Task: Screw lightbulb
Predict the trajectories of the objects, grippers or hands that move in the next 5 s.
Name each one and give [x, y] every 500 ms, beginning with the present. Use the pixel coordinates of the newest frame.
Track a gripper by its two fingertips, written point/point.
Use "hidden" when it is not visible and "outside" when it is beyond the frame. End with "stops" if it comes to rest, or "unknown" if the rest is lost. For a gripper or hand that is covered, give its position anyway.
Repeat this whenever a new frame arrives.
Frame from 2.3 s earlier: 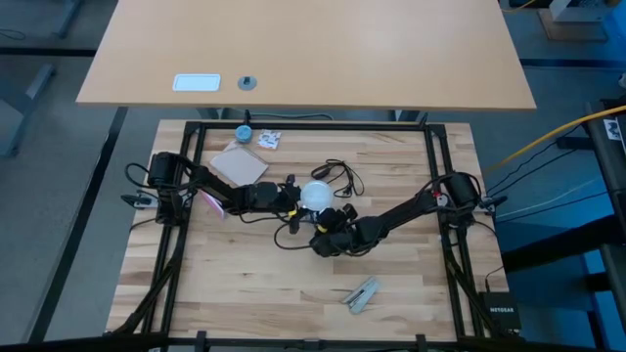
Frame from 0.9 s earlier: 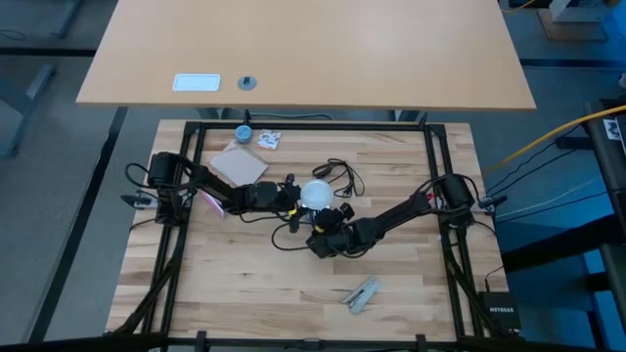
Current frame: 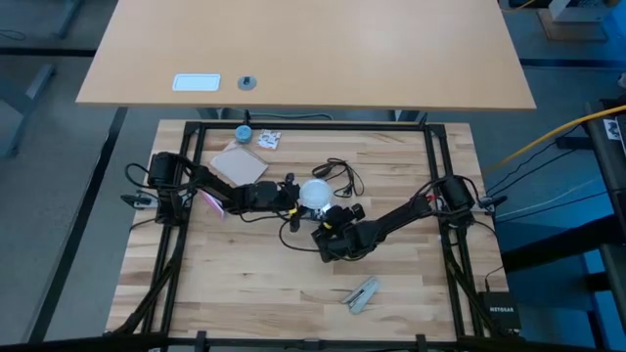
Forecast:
robot's right gripper: [325, 215]/[336, 208] [324, 215]/[335, 207] [323, 231]/[333, 221] [332, 218]/[343, 211] [333, 209]/[345, 202] [320, 233]/[330, 224] [323, 223]/[335, 217] [327, 210]/[339, 205] [330, 201]/[341, 195] [325, 219]/[336, 211] [329, 220]/[340, 211]

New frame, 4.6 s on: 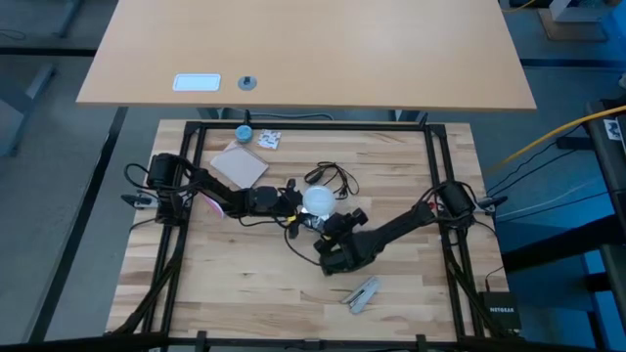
robot's left gripper: [318, 204]/[319, 213] [318, 203]/[319, 212] [317, 199]/[319, 214] [307, 199]/[308, 214] [285, 204]/[286, 220] [264, 185]/[262, 203] [244, 174]/[242, 192] [246, 177]/[244, 196] stops
robot's right gripper: [325, 221]/[336, 212] [329, 221]/[340, 211] [330, 222]/[340, 213] [335, 221]/[345, 211] [347, 214]/[356, 204] [365, 199]/[372, 184] [370, 198]/[373, 183] [365, 205]/[365, 189] [363, 201]/[358, 187] [361, 197]/[357, 182] [382, 177]/[383, 159]

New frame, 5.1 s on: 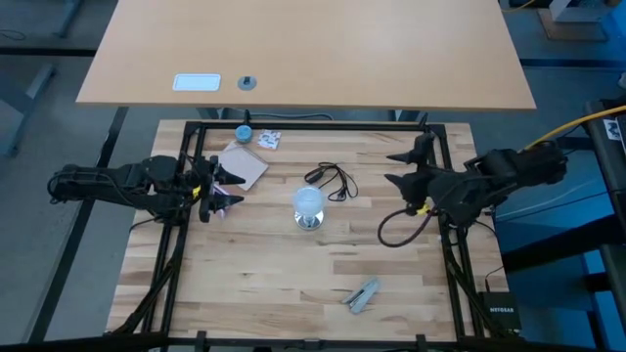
robot's left gripper: [246, 182]/[244, 198] [253, 187]/[253, 202] [265, 200]/[268, 214] [271, 208]/[275, 222] [284, 209]/[287, 224] stops
robot's right gripper: [386, 175]/[388, 157] [368, 192]/[372, 176] [349, 211]/[353, 196] [334, 204]/[340, 190] [325, 214]/[330, 200] [321, 213]/[323, 200] [316, 221]/[316, 207] [321, 218]/[318, 205] [354, 218]/[349, 204] [384, 192]/[383, 175] [377, 186]/[380, 171]

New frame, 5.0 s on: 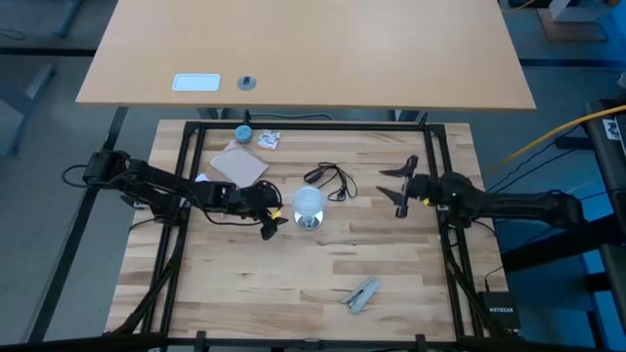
robot's left gripper: [284, 207]/[288, 220] [284, 206]/[288, 220] [284, 206]/[288, 220] [284, 206]/[288, 220] [284, 206]/[288, 219] [284, 206]/[288, 219] [284, 205]/[289, 219] [283, 201]/[289, 214] [283, 196]/[290, 208] stops
robot's right gripper: [377, 186]/[380, 171] [378, 178]/[383, 164] [377, 178]/[381, 164] [347, 186]/[350, 171] [331, 197]/[334, 183] [314, 211]/[314, 198] [311, 217]/[309, 204] [304, 215]/[303, 202] [302, 212]/[303, 199] [303, 210]/[304, 197] [308, 213]/[308, 199]

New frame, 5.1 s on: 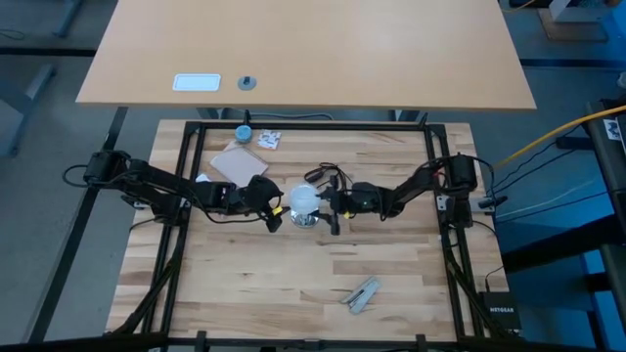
robot's left gripper: [284, 194]/[291, 207] [284, 195]/[291, 207] [284, 195]/[291, 207] [284, 195]/[291, 207] [284, 195]/[291, 207] [284, 196]/[291, 209] [284, 196]/[291, 209] [284, 196]/[291, 209] [284, 196]/[290, 209] [279, 204]/[285, 218] [278, 214]/[285, 226]
robot's right gripper: [308, 213]/[308, 199] [303, 215]/[303, 201] [295, 215]/[295, 201] [289, 219]/[288, 205] [285, 219]/[284, 205] [296, 219]/[296, 206] [291, 215]/[290, 201] [291, 216]/[290, 202] [291, 214]/[291, 201] [291, 212]/[291, 203] [286, 205]/[287, 196]

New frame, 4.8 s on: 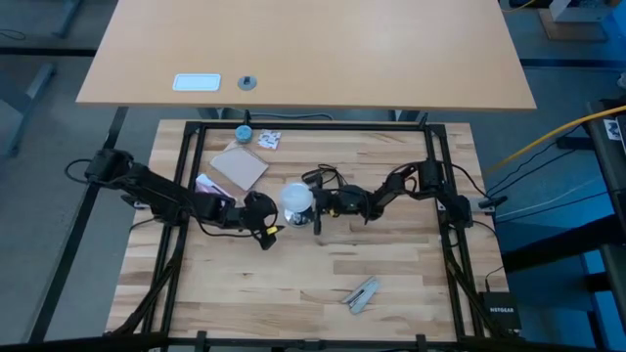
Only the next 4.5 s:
chrome lamp base: [298, 213] [295, 208] [293, 207] [293, 208] [292, 207] stops
robot's left gripper: [279, 212]/[285, 226] [277, 214]/[285, 227] [273, 198]/[284, 209] [269, 190]/[281, 200] [272, 204]/[280, 218] [263, 206]/[275, 211] [266, 209]/[277, 214] [231, 184]/[240, 190] [251, 192]/[255, 194] [255, 195]/[257, 196]

